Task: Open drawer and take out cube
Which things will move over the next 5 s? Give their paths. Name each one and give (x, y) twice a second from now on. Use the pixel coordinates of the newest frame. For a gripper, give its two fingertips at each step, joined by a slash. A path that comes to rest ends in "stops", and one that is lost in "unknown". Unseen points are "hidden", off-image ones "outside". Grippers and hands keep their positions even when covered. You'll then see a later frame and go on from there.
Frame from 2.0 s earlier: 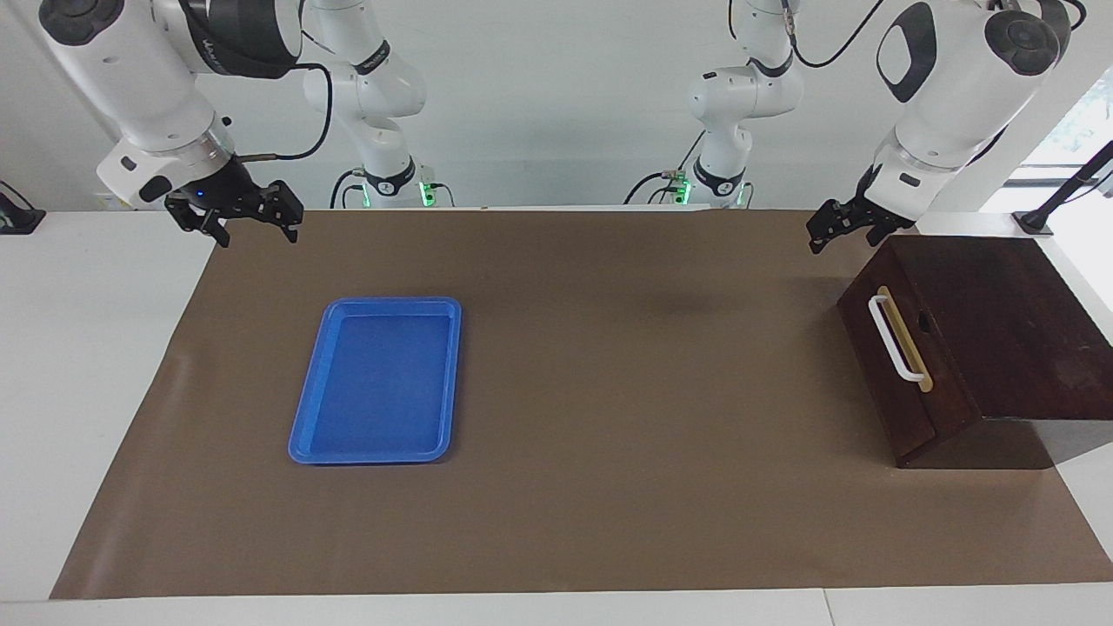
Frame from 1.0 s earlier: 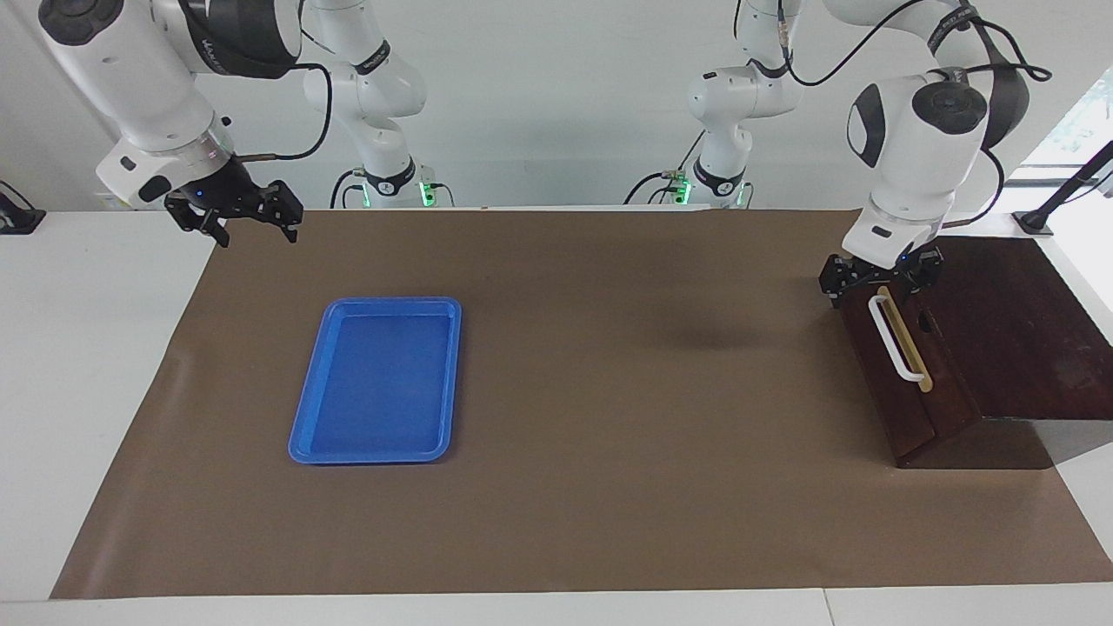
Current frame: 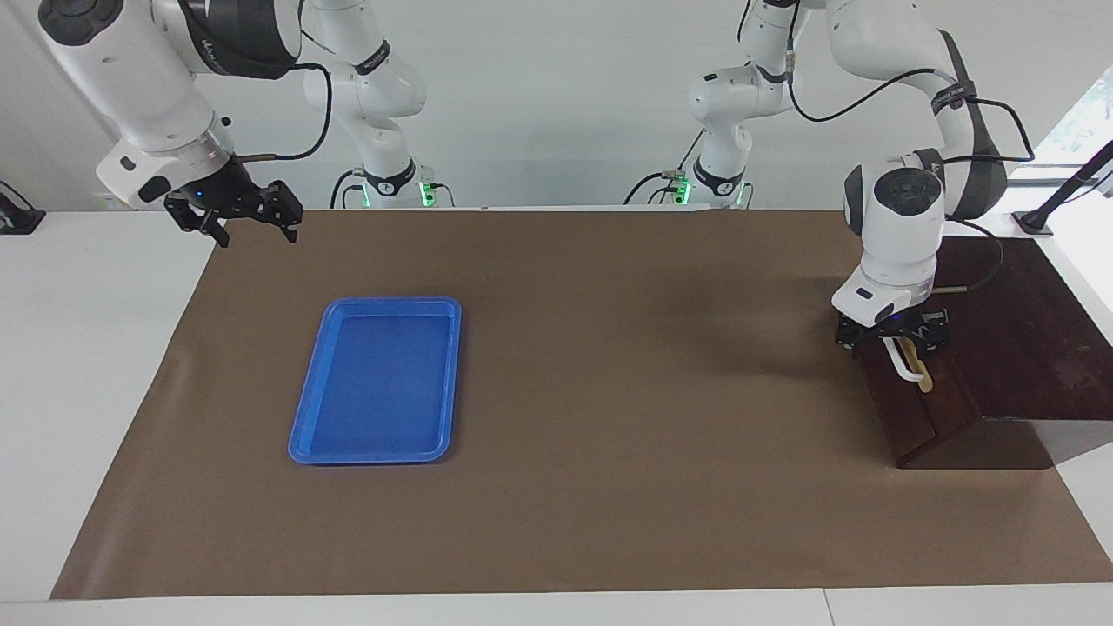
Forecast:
wooden drawer with white handle: (958, 343) (931, 343) (880, 343) stops
yellow cube: hidden (916, 321) (869, 317) (862, 317) (861, 316) (861, 314) (859, 309) (857, 306) stops
robot's left gripper: (858, 355)/(919, 356) (813, 364)/(870, 365) (753, 365)/(807, 363) (753, 360)/(808, 353) (871, 338)/(916, 315) (868, 345)/(892, 310) (867, 338)/(888, 303) (877, 337)/(898, 302) (869, 336)/(892, 302) (847, 333)/(879, 304) (847, 327)/(867, 310)
robot's right gripper: (228, 242)/(291, 238) (228, 242)/(292, 238) (228, 242)/(292, 238) (228, 242)/(292, 238) (228, 242)/(292, 237) (228, 242)/(292, 237) (229, 241)/(292, 238) (331, 224)/(381, 237) (422, 226)/(458, 253) (447, 233)/(478, 264) (447, 233)/(479, 264)

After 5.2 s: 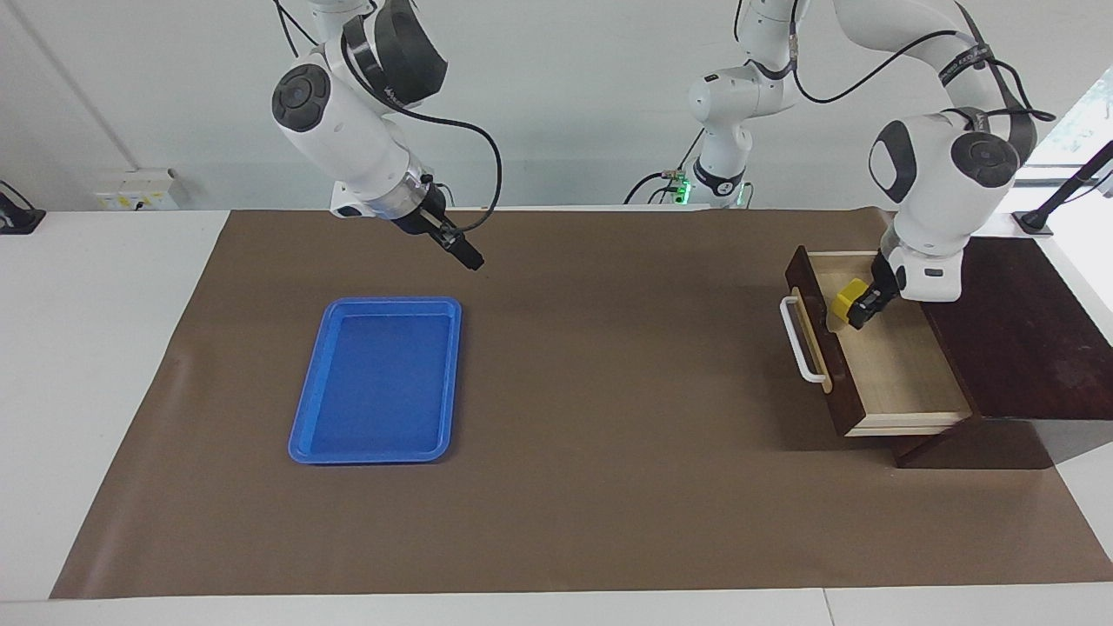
yellow cube: (852, 301) (793, 301) (628, 308) (595, 309) (587, 303) (581, 301) (583, 301) (585, 300) (567, 304) (498, 316) (400, 330)
robot's left gripper: (858, 325)/(877, 308) (810, 327)/(819, 304) (650, 330)/(644, 305) (619, 329)/(608, 305) (607, 320)/(595, 298) (600, 318)/(589, 296) (600, 318)/(590, 296) (602, 319)/(592, 297) (604, 318)/(592, 292) (693, 334)/(670, 293) (795, 356)/(772, 313)
robot's right gripper: (447, 233)/(478, 264) (452, 232)/(483, 263) (519, 254)/(538, 292) (543, 277)/(555, 317) (566, 298)/(581, 336) (566, 297)/(581, 336) (567, 295)/(582, 333) (576, 303)/(585, 325) (574, 301)/(584, 324) (481, 322)/(484, 349) (401, 330)/(403, 354)

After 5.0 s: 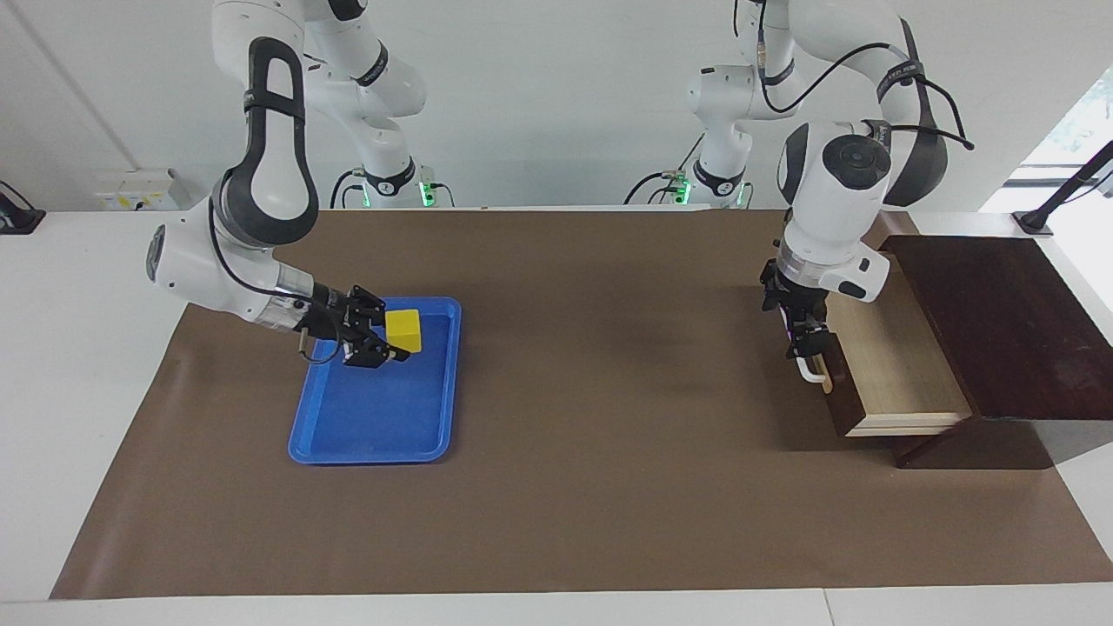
wooden drawer with white handle: (878, 343) (888, 343) (936, 343) (954, 343) stops
yellow cube: (402, 330) (376, 331) (399, 335) (417, 329) (421, 327) (421, 327) (421, 335) stops
robot's left gripper: (794, 355)/(770, 312) (839, 364)/(818, 320) (902, 364)/(879, 320) (929, 363)/(904, 319) (930, 362)/(908, 319) (928, 363)/(908, 319) (841, 333)/(851, 290) (790, 277)/(832, 253) (790, 262)/(836, 245) (790, 254)/(842, 244) (792, 253)/(844, 244)
robot's right gripper: (405, 331)/(407, 355) (382, 333)/(382, 355) (405, 335)/(407, 356) (424, 330)/(426, 351) (426, 326)/(428, 347) (426, 326)/(429, 346) (420, 324)/(421, 358) (413, 322)/(411, 362) (350, 279)/(360, 314) (267, 252)/(314, 262) (229, 247)/(293, 243)

